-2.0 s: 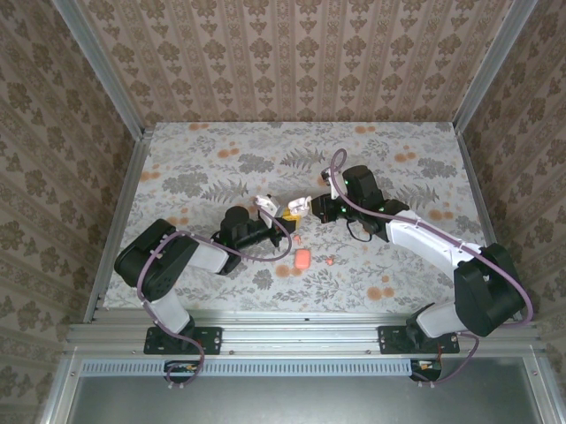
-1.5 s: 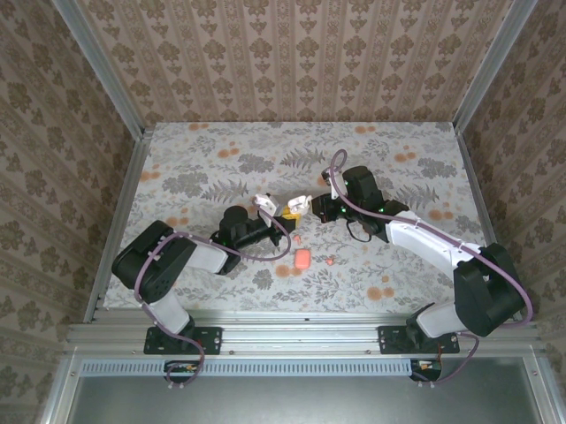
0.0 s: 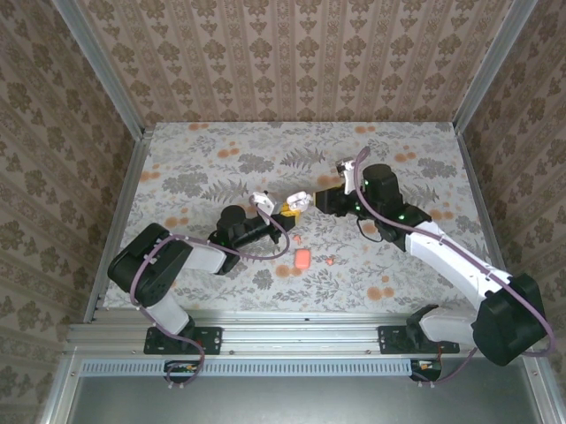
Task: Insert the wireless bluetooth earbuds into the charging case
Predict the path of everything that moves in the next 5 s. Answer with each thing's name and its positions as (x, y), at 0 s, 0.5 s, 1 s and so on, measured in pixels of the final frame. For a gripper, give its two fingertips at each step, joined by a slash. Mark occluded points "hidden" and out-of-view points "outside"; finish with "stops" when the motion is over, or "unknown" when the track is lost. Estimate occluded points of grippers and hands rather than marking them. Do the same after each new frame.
white charging case: (297, 201) (301, 206) (303, 210) (303, 213) (303, 214) (303, 213) (302, 213) (302, 213) (293, 206) (287, 203) (284, 203)
white earbud: (308, 199) (314, 204) (318, 210) (318, 213) (317, 215) (315, 219) (313, 221) (316, 256) (277, 308) (270, 318) (270, 318)
robot's left gripper: (296, 208)/(299, 212) (301, 213)/(303, 217) (302, 217)/(304, 222) (301, 219)/(303, 225) (301, 219)/(303, 224) (300, 219)/(302, 224) (300, 219)/(301, 224) (300, 219)/(301, 224) (293, 211)/(295, 215) (285, 207)/(288, 211) (283, 210)/(286, 214)
robot's right gripper: (314, 195)/(324, 192) (319, 195)/(332, 191) (326, 220)/(339, 199) (324, 229)/(330, 206) (316, 231)/(319, 212) (316, 232)/(318, 217) (315, 231)/(316, 215) (320, 235)/(323, 222) (324, 237)/(330, 227) (316, 246)/(322, 237) (311, 253)/(317, 244)

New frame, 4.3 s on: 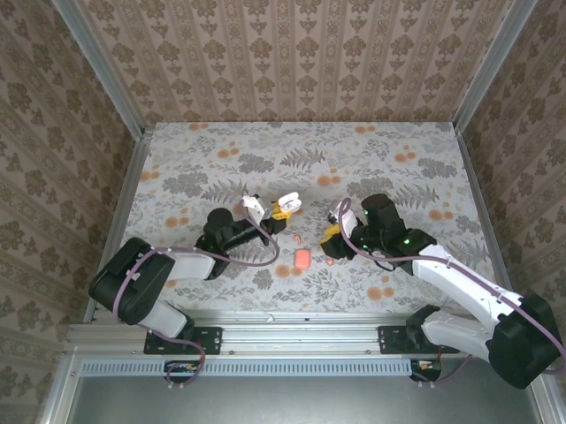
white charging case: (289, 202) (285, 203) (284, 203) (271, 208) (258, 214) (244, 217) (238, 219) (236, 218) (235, 218) (237, 219) (242, 220)
robot's left gripper: (287, 208)/(290, 212) (283, 209)/(286, 213) (282, 209)/(285, 213) (276, 211)/(280, 215) (258, 219)/(262, 221) (243, 225)/(248, 227) (237, 225)/(241, 226) (236, 225)/(240, 227) (235, 225)/(239, 227) (236, 226)/(240, 227) (242, 227)/(246, 229)
robot's right gripper: (319, 243)/(325, 234) (312, 252)/(318, 243) (309, 256)/(315, 247) (301, 262)/(308, 255) (279, 291)/(289, 290) (266, 317)/(275, 316) (268, 319)/(278, 318) (268, 318)/(277, 318) (268, 318)/(273, 318) (264, 298)/(270, 297) (304, 264)/(310, 262)

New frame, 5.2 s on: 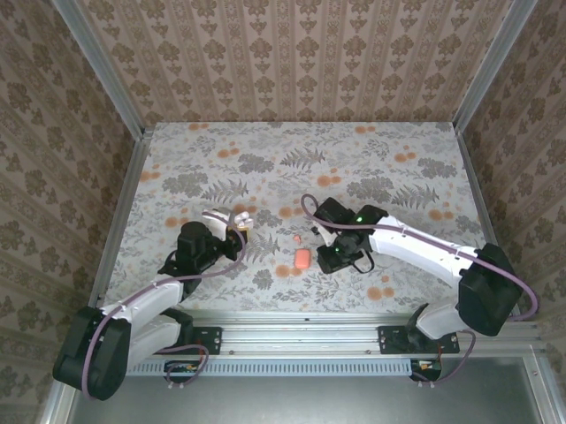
white earbud: hidden hidden hidden hidden (347, 270) (346, 272) hidden hidden (337, 279) hidden hidden
robot's right gripper: (325, 267)/(331, 265) (339, 242)/(343, 238) (348, 249)/(349, 244) (360, 261)/(358, 255) (356, 262)/(353, 254) (361, 267)/(359, 257) (361, 285)/(358, 276) (349, 285)/(346, 276) (341, 269)/(339, 259) (350, 257)/(347, 246) (345, 257)/(339, 246)

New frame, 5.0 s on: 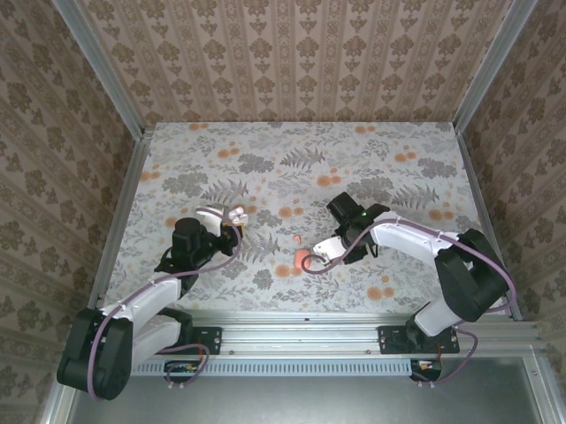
white charging case: (238, 216) (238, 217) (238, 218) (243, 220) (248, 221) (263, 221) (274, 219) (281, 215) (288, 211) (289, 207) (288, 205)
robot's left gripper: (237, 223)/(241, 225) (237, 225)/(241, 226) (237, 225)/(241, 227) (238, 226)/(242, 227) (246, 228)/(250, 230) (262, 230)/(265, 232) (274, 227)/(277, 230) (285, 223)/(288, 227) (287, 219)/(289, 223) (288, 214)/(291, 217) (288, 212)/(291, 216)
robot's right gripper: (345, 257)/(339, 246) (343, 263)/(336, 253) (343, 264)/(337, 255) (343, 262)/(339, 257) (339, 254)/(338, 248) (330, 245)/(331, 239) (319, 229)/(321, 224) (308, 211)/(311, 207) (305, 199)/(307, 197) (301, 199)/(304, 197) (297, 200)/(300, 198)

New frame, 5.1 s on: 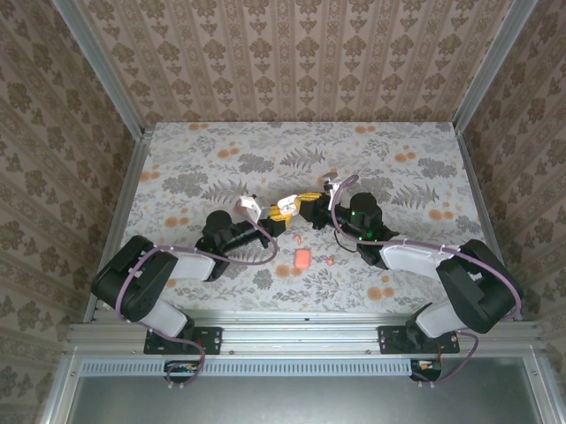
white charging case: (288, 205) (288, 206) (288, 204) (288, 203) (290, 207) (296, 218) (297, 220) (297, 219) (296, 219) (297, 223) (294, 215)
white earbud: (294, 206) (292, 208) (290, 206) (292, 206) (296, 209) (301, 220) (303, 222) (303, 221) (302, 221) hidden hidden
robot's left gripper: (288, 212)/(290, 215) (288, 212)/(290, 216) (288, 210)/(290, 214) (287, 210)/(290, 213) (289, 213)/(292, 217) (294, 224)/(295, 229) (295, 225)/(296, 230) (294, 222)/(296, 227) (295, 224)/(296, 229) (295, 225)/(296, 229) (291, 218)/(292, 221)
robot's right gripper: (297, 200)/(299, 198) (295, 203)/(299, 201) (292, 207)/(301, 201) (300, 202)/(310, 192) (311, 201)/(321, 192) (310, 223)/(316, 201) (301, 237)/(302, 216) (313, 237)/(313, 219) (303, 233)/(305, 212) (302, 233)/(301, 213) (311, 224)/(315, 207)

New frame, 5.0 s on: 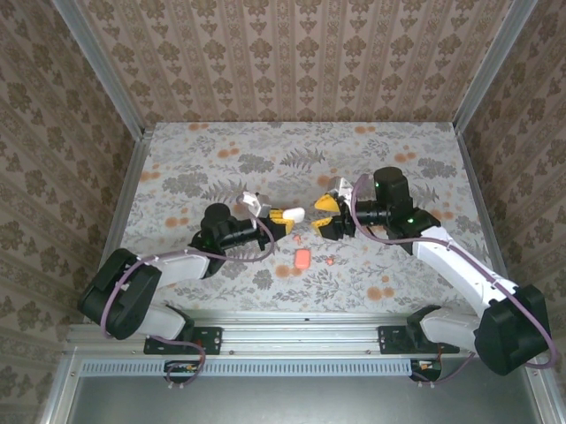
white charging case: (294, 215) (263, 221) (260, 228) (259, 233) stops
robot's left gripper: (291, 218)/(293, 221) (261, 224)/(264, 224) (260, 231)/(263, 229) (254, 239)/(262, 234) (242, 238)/(255, 231) (227, 228)/(243, 223) (220, 236)/(238, 231) stops
robot's right gripper: (311, 224)/(315, 207) (313, 214)/(325, 212) (304, 225)/(318, 228) (300, 227)/(315, 230) (301, 230)/(318, 233) (303, 243)/(321, 244) (302, 255)/(320, 255) (299, 259)/(318, 258) (298, 261)/(316, 260) (295, 263)/(311, 261) (297, 264)/(311, 262)

